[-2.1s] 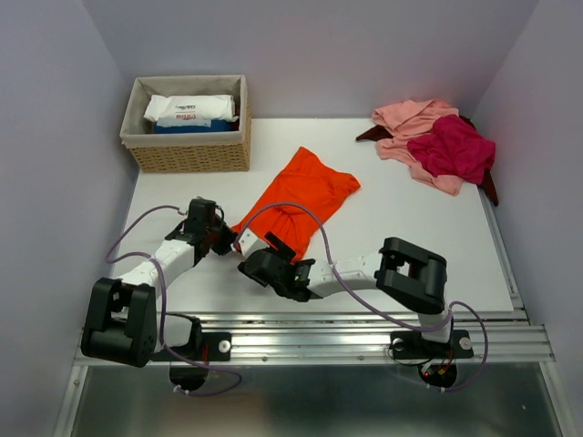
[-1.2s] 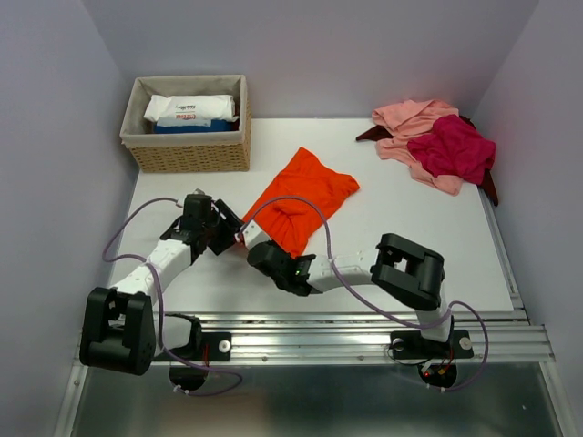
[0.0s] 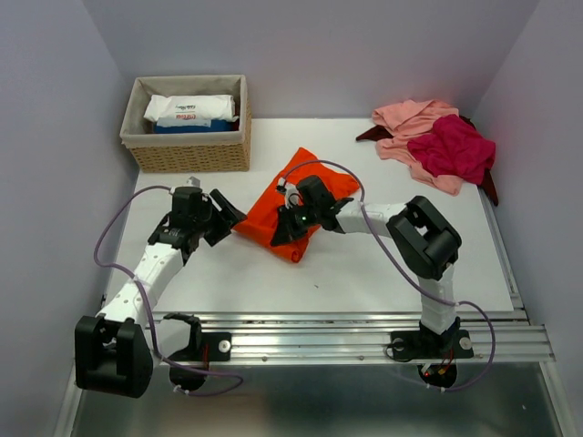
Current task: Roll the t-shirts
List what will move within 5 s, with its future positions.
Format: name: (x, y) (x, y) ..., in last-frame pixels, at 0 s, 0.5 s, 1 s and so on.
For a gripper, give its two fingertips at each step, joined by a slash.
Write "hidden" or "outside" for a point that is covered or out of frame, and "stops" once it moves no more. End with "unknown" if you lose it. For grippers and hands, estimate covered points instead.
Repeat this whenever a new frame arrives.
robot's left gripper: (230, 230)/(245, 216) (240, 229)/(255, 217) (246, 224)/(259, 213) (250, 219)/(262, 208) (251, 218)/(263, 207) (252, 211)/(264, 201) (260, 217)/(273, 207) (259, 218)/(272, 209) (243, 211)/(259, 201) (234, 247)/(249, 233) (248, 232)/(249, 230)
robot's right gripper: (271, 245)/(272, 244) (278, 242)/(278, 242) (280, 240)/(281, 240) (277, 237)/(287, 237) (296, 218)/(307, 217) (299, 239)/(299, 239) (304, 227)/(304, 227) (303, 231)/(303, 231) (291, 248)/(291, 248) (291, 251)/(291, 251) (290, 250)/(297, 249)

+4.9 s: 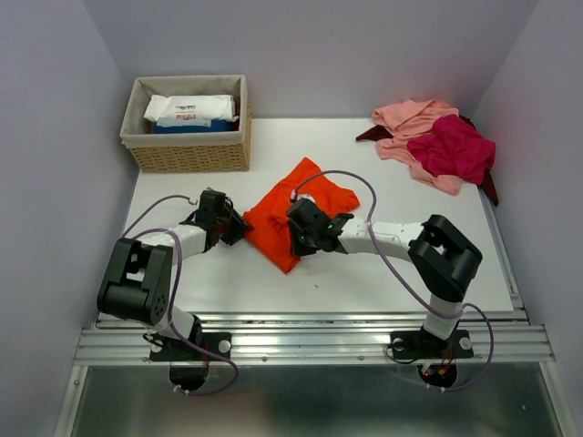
robot's left gripper: (245, 233)/(251, 227) (248, 231)/(248, 231) (247, 232)/(247, 232) (238, 240)/(254, 226) (240, 239)/(257, 223) (247, 236)/(260, 222) (251, 234)/(251, 233) (249, 234)/(250, 234) (249, 235)/(250, 235) (240, 236)/(254, 223) (232, 220)/(248, 206)
robot's right gripper: (291, 251)/(294, 251) (275, 258)/(292, 246) (272, 265)/(282, 254) (278, 254)/(278, 254) (275, 248)/(275, 248) (275, 249)/(275, 249) (269, 255)/(285, 241) (262, 260)/(279, 241) (269, 257)/(275, 249) (270, 253)/(271, 251) (268, 246)/(269, 245)

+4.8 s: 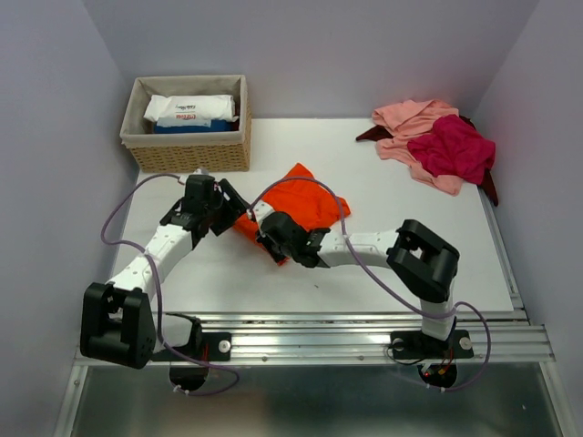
orange t-shirt: (291, 213) (292, 212) (293, 211) (294, 211) (294, 210) (294, 209) (295, 207) (297, 205) (300, 204) (299, 205) (298, 208)
robot's left gripper: (234, 221)/(251, 208) (231, 221)/(248, 207) (240, 220)/(256, 207) (250, 218)/(265, 207) (254, 214)/(268, 203) (257, 210)/(272, 199) (260, 206)/(274, 196) (249, 187)/(266, 177) (230, 200)/(248, 189) (234, 231)/(251, 219) (243, 228)/(258, 216)
robot's right gripper: (268, 247)/(269, 246) (269, 244)/(271, 243) (277, 243)/(278, 243) (281, 240)/(282, 240) (279, 238)/(290, 239) (293, 220)/(302, 219) (294, 236)/(294, 236) (288, 234)/(299, 228) (291, 242)/(305, 231) (293, 238)/(293, 238) (290, 238)/(290, 238)

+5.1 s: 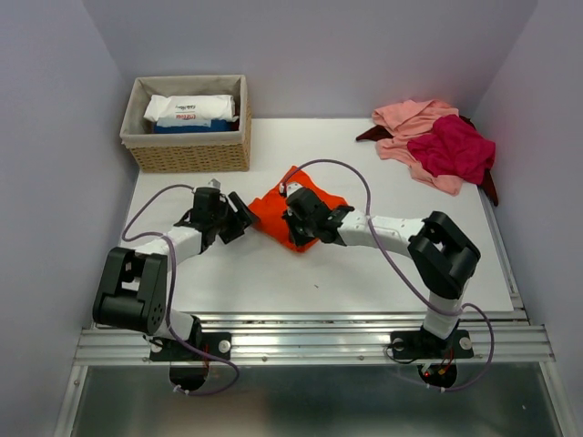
robot's left gripper: (244, 230)/(259, 219) (251, 229)/(265, 217) (262, 223)/(262, 223) (259, 222)/(259, 222) (256, 223)/(256, 223) (255, 225)/(255, 225) (245, 221)/(260, 210) (236, 209)/(252, 199) (236, 210)/(252, 200) (249, 211)/(263, 203) (261, 211)/(274, 204)
robot's right gripper: (291, 238)/(291, 238) (288, 239)/(288, 239) (282, 243)/(296, 236) (278, 254)/(298, 235) (278, 257)/(296, 236) (286, 246)/(288, 244) (281, 244)/(283, 242) (279, 242)/(281, 240) (282, 239)/(284, 239) (289, 241)/(291, 241) (293, 239)/(295, 240)

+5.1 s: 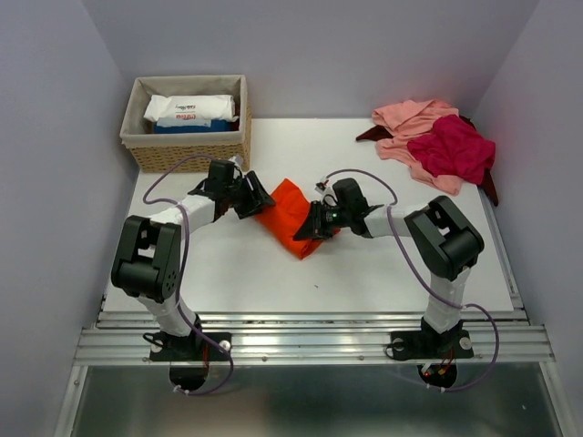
robot's left gripper: (262, 210)/(275, 202) (267, 203)/(279, 196) (269, 196)/(282, 188) (282, 191)/(295, 184) (296, 200)/(308, 194) (296, 184)/(308, 179) (286, 189)/(298, 183) (284, 201)/(296, 195) (255, 170)/(268, 163) (246, 194)/(258, 186) (243, 209)/(258, 200)
robot's right gripper: (294, 239)/(295, 240) (298, 239)/(299, 239) (300, 233)/(305, 234) (305, 229)/(316, 232) (311, 222)/(319, 223) (307, 234)/(309, 234) (310, 233)/(312, 233) (316, 234)/(328, 235) (298, 248)/(316, 235) (306, 247)/(318, 236) (304, 242)/(305, 242)

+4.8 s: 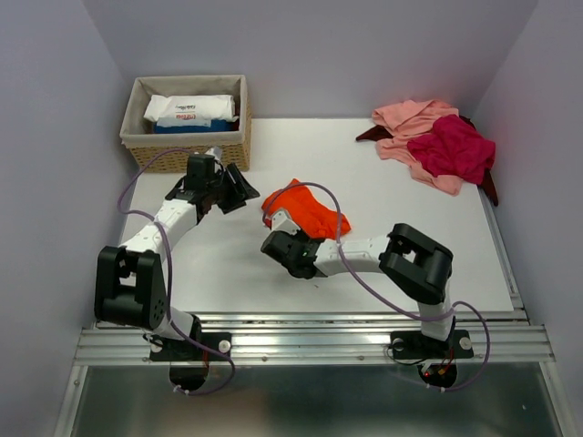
orange t-shirt: (304, 218) (291, 222) (288, 227) (287, 229) (286, 231) (284, 233) (284, 233) (282, 233) (282, 230) (284, 232) (286, 234)
robot's left gripper: (246, 202)/(259, 194) (244, 224)/(258, 213) (250, 226)/(263, 215) (257, 221)/(266, 211) (264, 220)/(264, 220) (257, 223)/(257, 223) (254, 227)/(255, 226) (244, 224)/(258, 212) (240, 214)/(255, 202) (248, 213)/(264, 203) (264, 210)/(279, 201)
robot's right gripper: (310, 240)/(310, 240) (296, 246)/(297, 245) (293, 249)/(294, 248) (294, 252)/(295, 252) (296, 252)/(297, 251) (284, 254)/(304, 237) (288, 257)/(295, 250) (288, 253)/(291, 250) (288, 249)/(291, 248) (292, 247)/(294, 247) (294, 250)/(297, 250)

